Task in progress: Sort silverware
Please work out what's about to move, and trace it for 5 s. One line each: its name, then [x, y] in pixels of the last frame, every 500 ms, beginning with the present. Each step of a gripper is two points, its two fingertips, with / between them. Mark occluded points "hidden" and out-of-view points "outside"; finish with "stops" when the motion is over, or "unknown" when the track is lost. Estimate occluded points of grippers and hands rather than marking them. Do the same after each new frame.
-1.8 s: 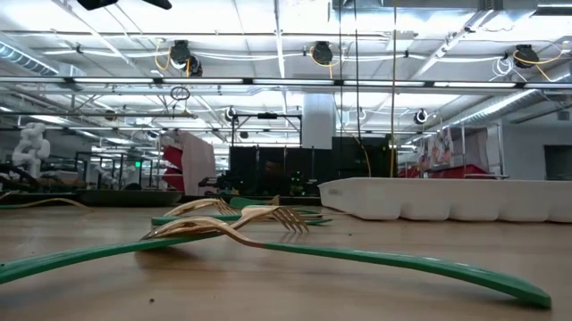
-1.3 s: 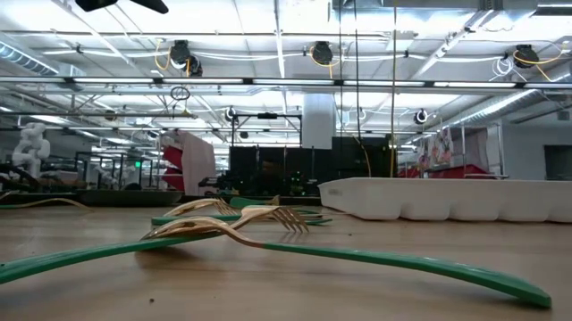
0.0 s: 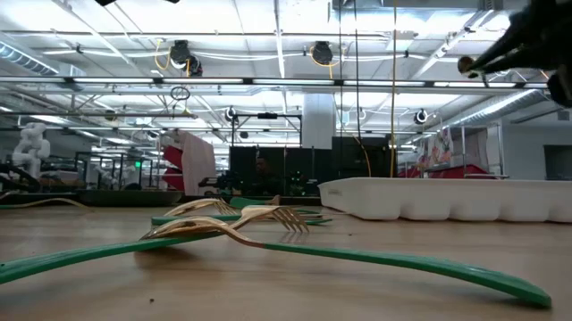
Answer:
gold spoon with green handle: [487, 68] [492, 55] [491, 30] [490, 8] hidden hidden hidden hidden hidden hidden hidden
robot's left gripper: [182, 1]/outside outside outside outside [445, 3]/outside outside outside outside outside outside outside
robot's right gripper: [468, 74]/[468, 74] [477, 57]/[477, 57] [482, 22]/[482, 22] [490, 4]/[490, 4] outside outside outside outside outside outside outside

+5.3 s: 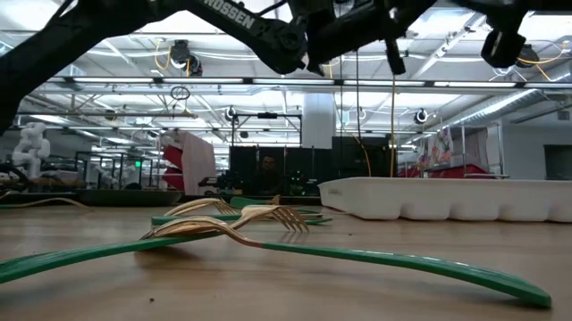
gold spoon with green handle: hidden [414, 87] [358, 125] hidden hidden hidden hidden hidden hidden hidden hidden
robot's left gripper: outside [411, 90]/[411, 90] [347, 128]/[347, 128] [343, 169]/[343, 169] [344, 188]/[344, 188] [347, 193]/[349, 192] [347, 194]/[349, 193] [355, 188]/[362, 184] [345, 190]/[360, 180] [290, 104]/[302, 99] [262, 162]/[274, 160]
robot's right gripper: outside/[447, 0] outside/[451, 11] outside/[454, 18] outside/[454, 21] outside/[455, 19] outside/[455, 20] outside/[455, 20] outside/[455, 18] outside/[455, 19] [457, 10]/[453, 36] [457, 25]/[454, 50]

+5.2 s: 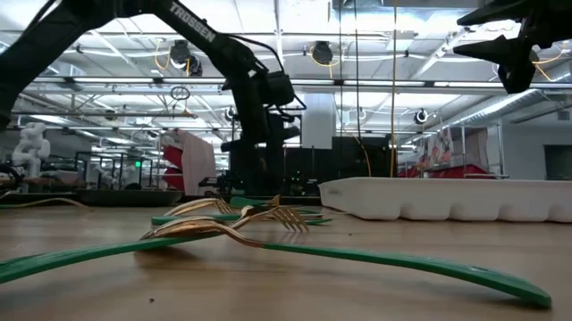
gold fork with green handle: [256, 202] [256, 202] [256, 202] [257, 195] [260, 173] [291, 129] [308, 110] [326, 80] [344, 54] [346, 58] [345, 64]
robot's left gripper: [263, 179]/[276, 178] [264, 194]/[276, 193] [254, 207]/[264, 207] [266, 204]/[267, 204] [265, 177]/[265, 177] [301, 125]/[302, 125] [317, 114]/[317, 114] [305, 82]/[305, 83] [342, 52]/[342, 53] [336, 61]/[335, 62] [339, 60]/[339, 61]
robot's right gripper: [457, 26]/[454, 50] [457, 26]/[454, 50] [457, 25]/[454, 50] [457, 25]/[454, 50] [453, 39]/[454, 62] [449, 67]/[456, 87] [412, 75]/[420, 95] [397, 30]/[397, 54] [391, 37]/[392, 60] [390, 48]/[392, 71] [391, 64]/[395, 86]

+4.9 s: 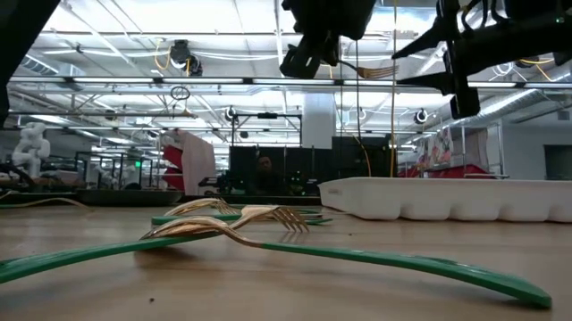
gold fork with green handle: [344, 64] [350, 63] [353, 72] [354, 76] [355, 75] [356, 74] [354, 68] [354, 72] [356, 101] [415, 105] [453, 114]
robot's left gripper: [337, 61]/[337, 62] [342, 61]/[342, 61] [344, 75]/[344, 75] [345, 74]/[345, 75] [347, 73]/[347, 74] [347, 73]/[347, 73] [354, 73]/[351, 77] [347, 73]/[339, 88] [311, 87]/[303, 102] [282, 74]/[277, 85] [274, 64]/[273, 72]
robot's right gripper: [390, 60]/[394, 83] [389, 63]/[393, 85] [390, 67]/[393, 83] [391, 71]/[393, 84] [390, 78]/[392, 86] [390, 79]/[391, 84] [391, 81]/[391, 81] [391, 84]/[391, 84] [400, 106]/[400, 106] [446, 69]/[446, 69] [453, 69]/[453, 69]

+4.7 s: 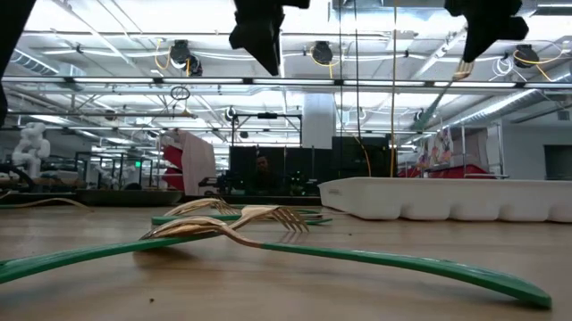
gold fork with green handle: [442, 94] [460, 128] [429, 136] [440, 158] [431, 179] [425, 189] hidden hidden hidden hidden hidden
robot's left gripper: [278, 65]/[276, 75] [273, 67]/[273, 74] [267, 70]/[268, 77] [269, 71]/[270, 76] [271, 70]/[274, 75] [277, 68]/[281, 73] stops
robot's right gripper: [467, 62]/[467, 62] [443, 88]/[443, 88] [413, 107]/[413, 107] [413, 132]/[413, 132] [406, 160]/[406, 160] [402, 175]/[402, 175] [411, 194]/[411, 194] [406, 202]/[406, 203] [406, 199]/[404, 204] [410, 200]/[406, 207] [408, 185]/[403, 189]

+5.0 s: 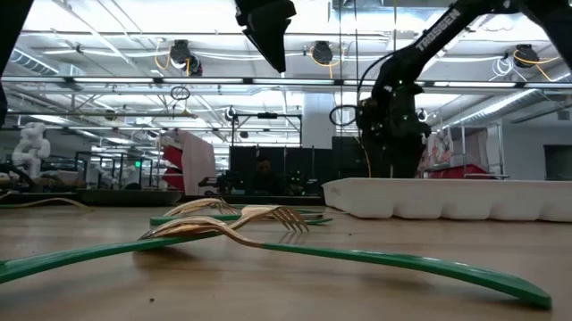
robot's left gripper: [278, 68]/[282, 72] [275, 70]/[281, 75] [246, 60]/[249, 49] [88, 121]/[103, 123] [38, 160]/[51, 170] [17, 189]/[30, 201] [13, 183]/[27, 193] [21, 172]/[33, 178] [18, 202]/[30, 206] [17, 219]/[23, 221] [20, 220]/[20, 220]
robot's right gripper: [408, 185]/[403, 189] [401, 126]/[398, 131] [443, 39]/[441, 49] [451, 26]/[451, 38] [450, 26]/[450, 38] [449, 26]/[450, 38] [449, 26]/[450, 39] [436, 42]/[439, 54] [432, 48]/[435, 60] stops

